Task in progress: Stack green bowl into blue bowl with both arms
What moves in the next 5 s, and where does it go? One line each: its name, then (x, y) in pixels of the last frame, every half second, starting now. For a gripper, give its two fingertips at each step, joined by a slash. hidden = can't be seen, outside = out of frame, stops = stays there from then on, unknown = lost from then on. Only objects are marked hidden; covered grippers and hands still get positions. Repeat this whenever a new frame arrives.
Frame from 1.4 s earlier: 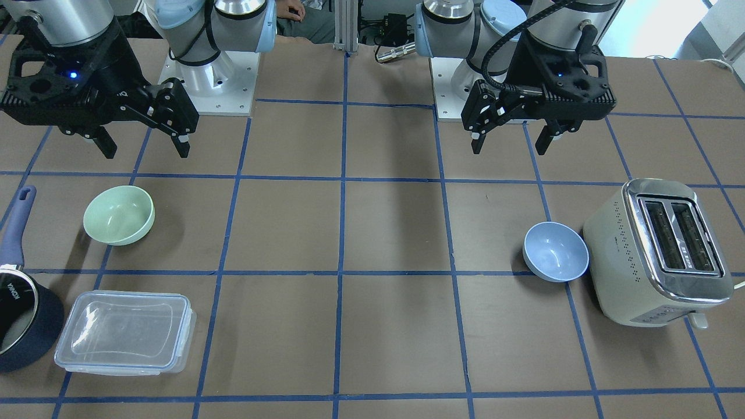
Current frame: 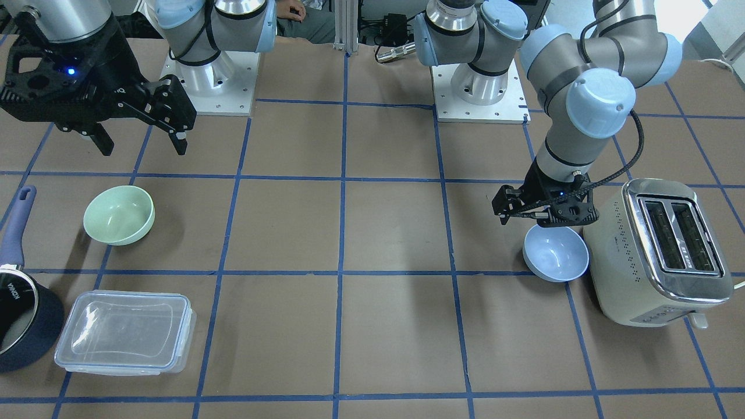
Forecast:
blue bowl: (555, 253) (555, 253) (555, 253) (554, 257) (473, 260) (403, 258) (349, 254) (343, 253) stops
robot's left gripper: (547, 215)/(503, 219) (549, 236)/(509, 239) (540, 249)/(512, 251) (526, 256)/(523, 256) (451, 260)/(448, 260) (340, 250)/(338, 250) (314, 253)/(310, 253) (361, 256)/(323, 252) (494, 218)/(442, 209) (543, 156)/(485, 149) (547, 148)/(490, 145)
robot's right gripper: (181, 150)/(114, 151) (181, 150)/(114, 151) (181, 150)/(114, 151) (181, 148)/(114, 149) (182, 148)/(115, 149) (182, 148)/(115, 149) (182, 148)/(115, 149) (176, 147)/(112, 146) (144, 179)/(90, 178) (118, 200)/(70, 202) (115, 202)/(73, 204)

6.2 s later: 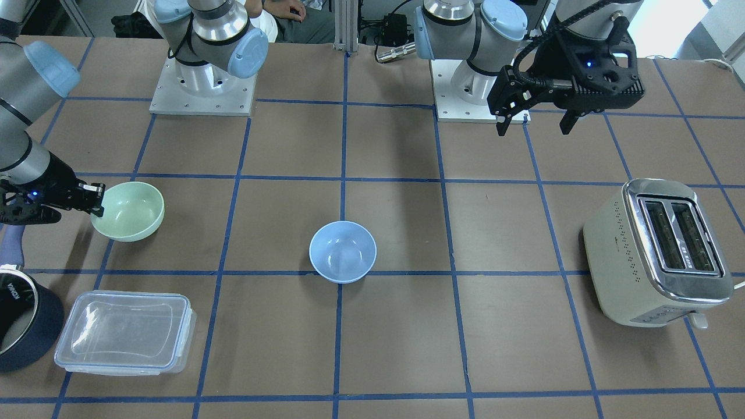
green bowl: (128, 211) (210, 221) (270, 223) (327, 223) (339, 233) (342, 245) stops
robot's right gripper: (102, 213)/(100, 213) (177, 225)/(175, 225) (268, 217)/(266, 218) (306, 217)/(304, 217) (310, 233)/(308, 233) (317, 236)/(303, 236) (309, 228)/(266, 227) (261, 194)/(206, 191) (197, 166)/(136, 168) stops

